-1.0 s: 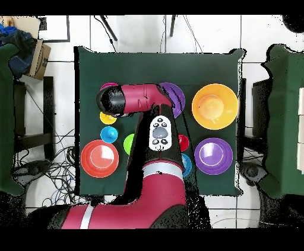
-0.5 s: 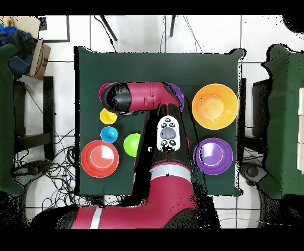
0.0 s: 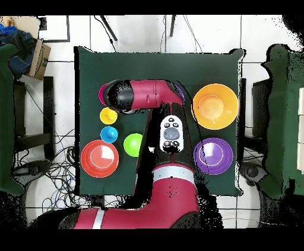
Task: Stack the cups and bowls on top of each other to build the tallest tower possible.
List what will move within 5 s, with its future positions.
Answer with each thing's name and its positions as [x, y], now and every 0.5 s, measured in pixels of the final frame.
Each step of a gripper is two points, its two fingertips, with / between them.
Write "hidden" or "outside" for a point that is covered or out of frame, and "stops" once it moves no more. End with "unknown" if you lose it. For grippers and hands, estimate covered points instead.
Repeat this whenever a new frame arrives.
gripper: [133, 94]/[142, 96] [130, 97]/[139, 98] [127, 98]/[136, 99] [127, 98]/[137, 99] [127, 98]/[136, 99] [125, 99]/[134, 101] [123, 100]/[132, 101] [118, 101]/[127, 102] [114, 101]/[123, 102] [117, 102]/[126, 103] [122, 107]/[131, 109]

